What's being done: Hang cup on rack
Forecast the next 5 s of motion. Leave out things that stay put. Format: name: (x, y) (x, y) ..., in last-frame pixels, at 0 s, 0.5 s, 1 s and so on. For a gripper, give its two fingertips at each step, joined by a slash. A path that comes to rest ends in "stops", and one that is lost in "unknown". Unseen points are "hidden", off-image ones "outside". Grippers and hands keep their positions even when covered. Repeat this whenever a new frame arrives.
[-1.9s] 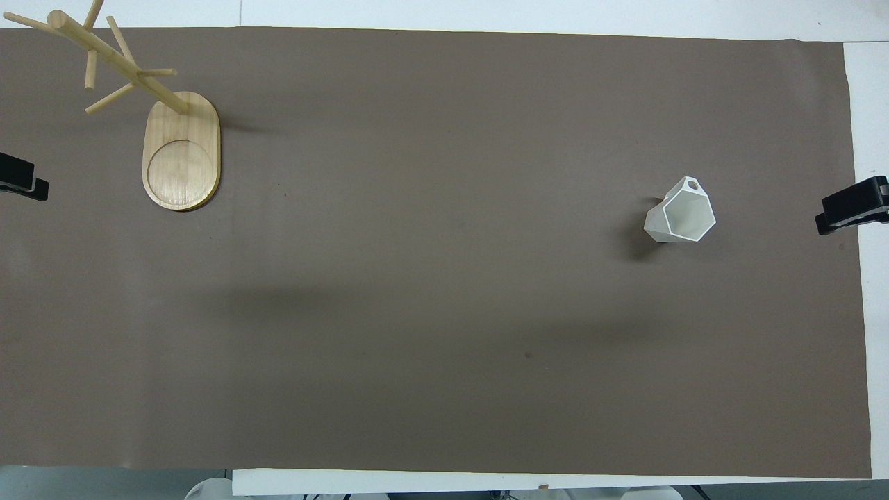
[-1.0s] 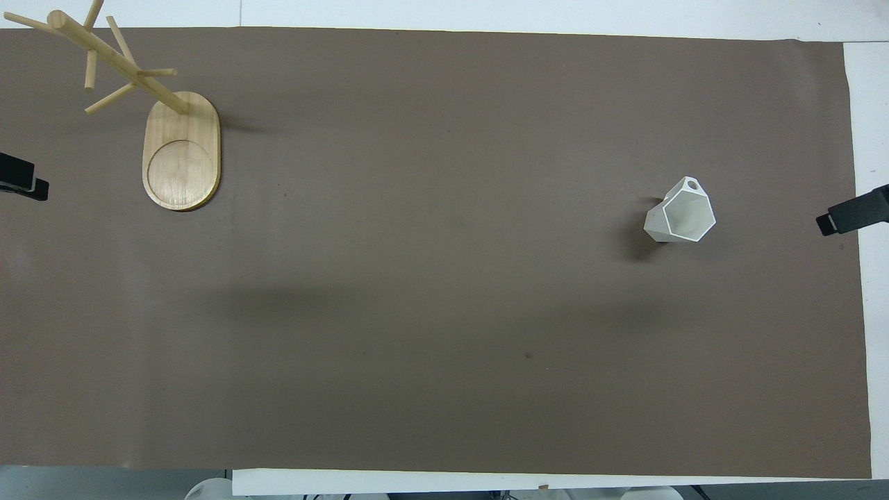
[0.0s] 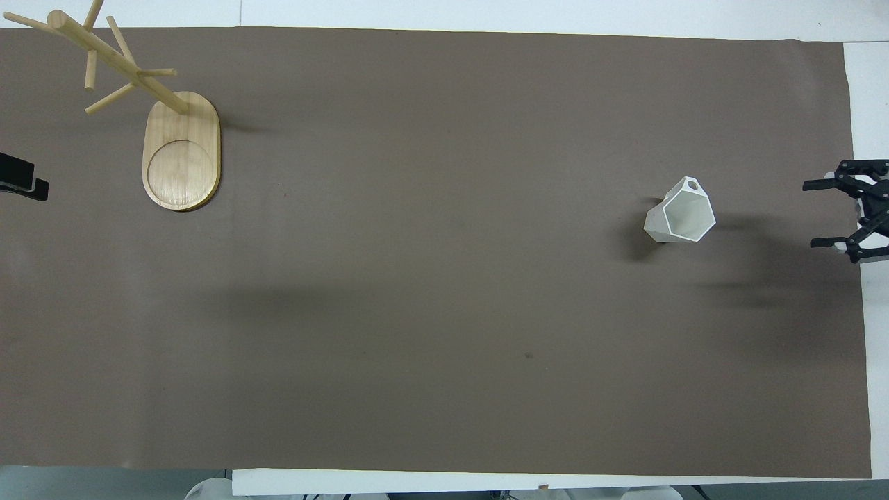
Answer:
white hexagonal cup: (681, 212) (681, 212) (681, 212) (681, 212) (681, 212) (678, 212) (647, 192) (503, 149) (393, 162) (349, 187) (346, 190)
robot's left gripper: (36, 190)/outside (36, 190)/outside (38, 190)/outside (39, 194)/outside (41, 199)/outside (41, 200)/outside (45, 203)/outside (145, 198)/(70, 205) (290, 195)/(221, 211) (326, 183)/(263, 204) (329, 187)/(277, 208)
robot's right gripper: (804, 187)/(812, 240) (733, 200)/(740, 251) (708, 199)/(712, 249) (687, 196)/(689, 246) (676, 197)/(676, 247) (663, 198)/(664, 246) (628, 181)/(630, 223) (486, 139)/(485, 185) (384, 155)/(375, 199) (342, 176)/(335, 222) (338, 178)/(331, 225)

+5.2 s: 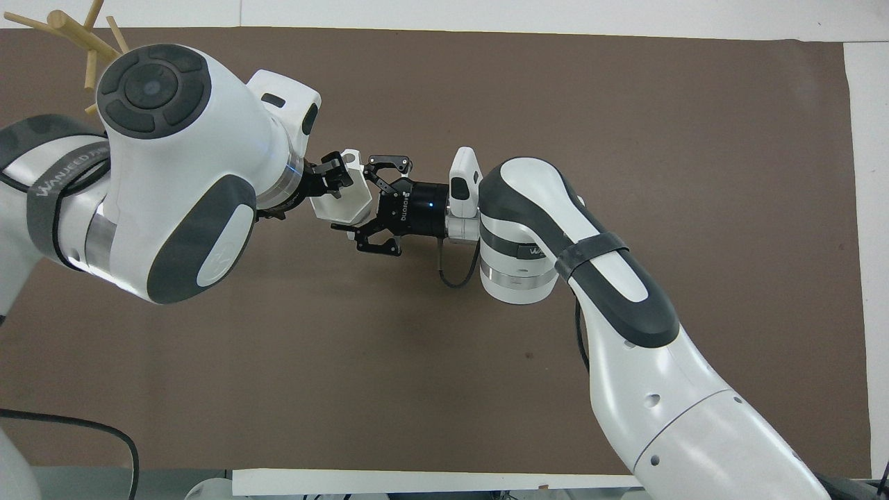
white hexagonal cup: (344, 192) (346, 186) (345, 182) (339, 164) (329, 129) (255, 94) (230, 87) (219, 88) (201, 89) (194, 93) (185, 91)
robot's left gripper: (331, 190)/(280, 211) (327, 201)/(308, 210) (321, 204)/(318, 206) (322, 194)/(320, 195) (318, 155)/(316, 157) (237, 115)/(236, 117) (218, 117)/(217, 119) (202, 117)/(201, 120) (195, 120)/(194, 122) (186, 122)/(185, 124) (181, 126)/(180, 129)
robot's right gripper: (338, 178)/(332, 224) (340, 172)/(333, 219) (340, 172)/(333, 219) (363, 151)/(352, 207) (474, 125)/(473, 183) (610, 139)/(620, 196) (709, 155)/(705, 213) (813, 164)/(767, 206) outside/(825, 216) outside/(821, 217) outside/(825, 222)

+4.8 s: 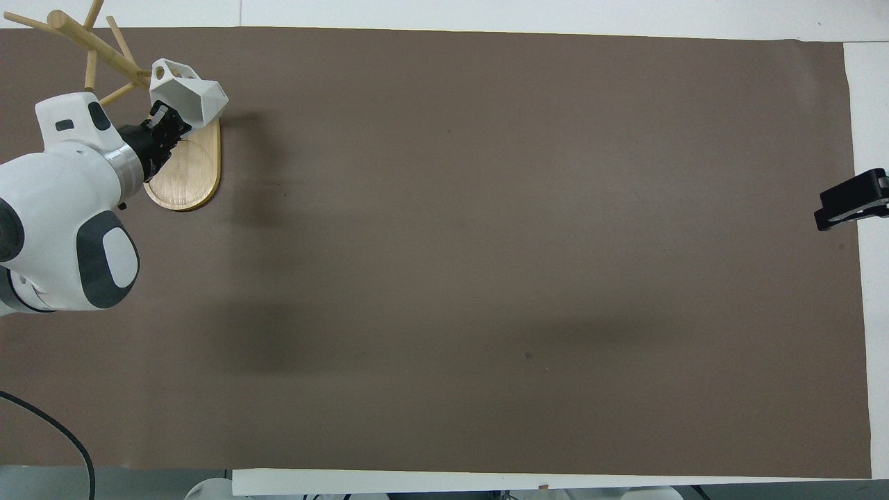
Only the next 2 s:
robot's left gripper: (181, 125)/(180, 127) (183, 126)/(180, 133) (190, 121)/(175, 156) (183, 157)/(144, 198) (83, 211)/(10, 223)

